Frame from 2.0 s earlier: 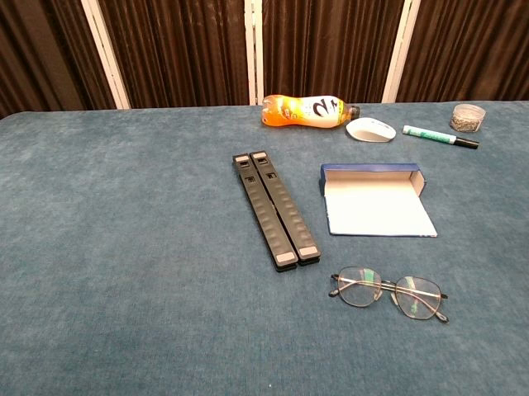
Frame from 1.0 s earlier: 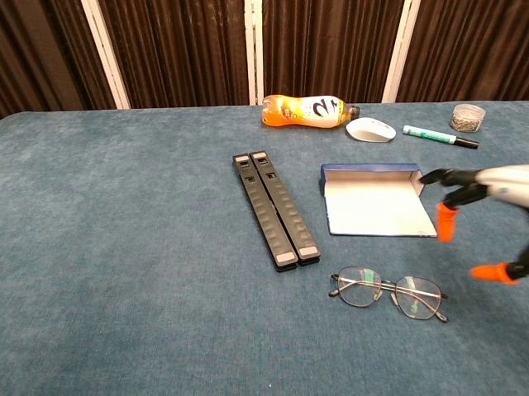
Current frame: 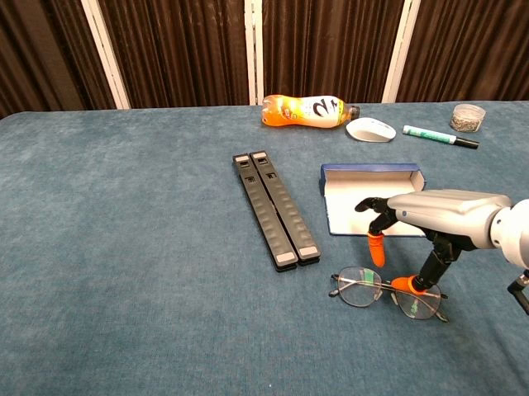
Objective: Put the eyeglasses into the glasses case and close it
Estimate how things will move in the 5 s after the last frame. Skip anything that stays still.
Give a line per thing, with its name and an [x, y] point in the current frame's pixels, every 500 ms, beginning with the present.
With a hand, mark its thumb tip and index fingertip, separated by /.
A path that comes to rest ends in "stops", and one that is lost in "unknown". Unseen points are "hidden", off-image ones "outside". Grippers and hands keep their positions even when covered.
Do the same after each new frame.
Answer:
wire-rimmed eyeglasses: [388, 292] [388, 292] [388, 293] [387, 296] [387, 293] [376, 237] [380, 191] [373, 188] stops
five-fingered robot hand: [393, 284]/[379, 265] [391, 289]/[381, 272] [390, 290]/[383, 277] [383, 291]/[384, 284] [382, 285]/[384, 280] [372, 228]/[374, 223] [375, 185]/[378, 181] [369, 182]/[371, 178] [369, 180]/[365, 173] [371, 188]/[351, 139] [371, 187]/[350, 131]

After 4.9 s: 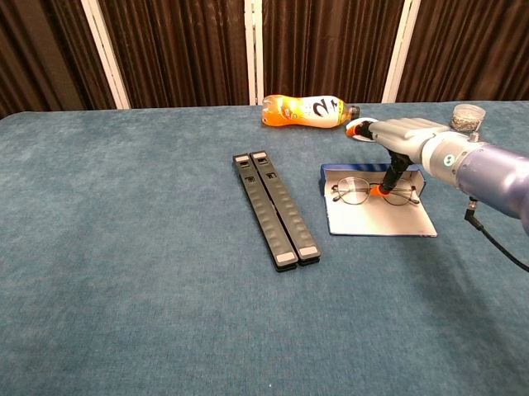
wire-rimmed eyeglasses: [376, 191] [375, 181] [375, 181] [374, 181] [374, 181] [374, 181] [374, 180] [373, 179] [371, 176] [369, 175] [384, 196]
blue glasses case: [377, 200] [377, 200] [376, 199] [376, 199] [376, 199] [376, 199] [376, 198] [375, 196] [372, 191] [368, 180] [385, 198]
five-fingered robot hand: [371, 191]/[348, 134] [373, 175]/[356, 118] [373, 176]/[347, 115] [396, 212]/[361, 159] [395, 236]/[363, 194] [390, 240]/[363, 203] [388, 237]/[364, 204] [387, 235]/[365, 205] [385, 224]/[369, 205] [375, 200]/[363, 191] [403, 206]/[396, 200]

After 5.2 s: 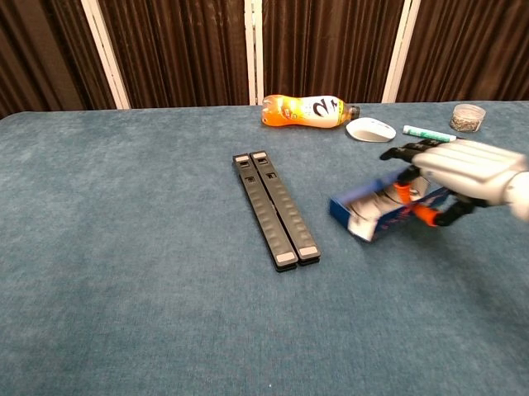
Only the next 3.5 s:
wire-rimmed eyeglasses: [388, 203] [414, 224] [412, 231] hidden hidden hidden hidden hidden
blue glasses case: [391, 204] [418, 223] [414, 229] [411, 230] [410, 230] [410, 230] [408, 230] [406, 229]
five-fingered robot hand: [412, 208]/[407, 203] [445, 214]/[435, 209] [431, 217]/[420, 213] [430, 219]/[400, 193] [438, 224]/[377, 159] [439, 247]/[366, 181] [426, 250]/[371, 207] [427, 243]/[373, 202]

